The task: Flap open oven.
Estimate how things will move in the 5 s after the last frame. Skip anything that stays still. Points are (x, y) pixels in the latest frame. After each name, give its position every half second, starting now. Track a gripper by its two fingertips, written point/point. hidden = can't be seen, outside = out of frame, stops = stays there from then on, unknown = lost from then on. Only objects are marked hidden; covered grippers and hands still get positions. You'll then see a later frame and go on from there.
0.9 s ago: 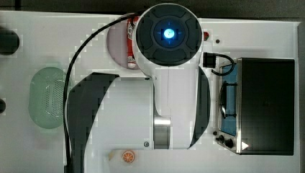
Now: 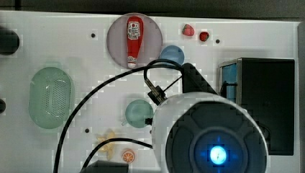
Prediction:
blue oven door with black handle: (229, 100) (229, 100) (229, 100) (229, 100) (229, 100) (229, 100) (229, 100) (224, 100) (213, 99) (202, 98) (202, 98)
gripper: (179, 123)/(165, 105) (184, 116)/(177, 108) (226, 106)/(217, 101) (238, 104)/(230, 102) (240, 104)/(232, 103) (238, 106)/(230, 105) (238, 105)/(230, 105) (224, 100)/(217, 100) (203, 97)/(197, 98) (185, 103)/(179, 104) (183, 97)/(177, 97)

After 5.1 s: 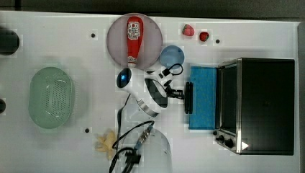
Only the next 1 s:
gripper: (180, 97)/(175, 96) (166, 83)/(160, 78) (166, 91)/(160, 83)

